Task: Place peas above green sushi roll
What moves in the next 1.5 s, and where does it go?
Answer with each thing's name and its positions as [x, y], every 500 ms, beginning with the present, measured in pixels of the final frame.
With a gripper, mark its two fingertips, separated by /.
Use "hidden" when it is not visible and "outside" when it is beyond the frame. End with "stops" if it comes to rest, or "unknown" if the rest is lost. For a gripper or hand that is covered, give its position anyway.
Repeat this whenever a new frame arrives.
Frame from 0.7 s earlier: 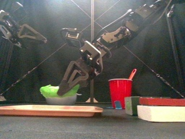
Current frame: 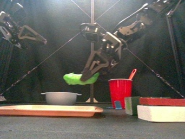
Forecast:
green toy pea pod: [81, 79] [115, 78] [124, 90] [128, 103]
right gripper: [82, 80]/[84, 80] [117, 79]/[117, 80] [128, 92]/[127, 92] [132, 105]/[130, 104]

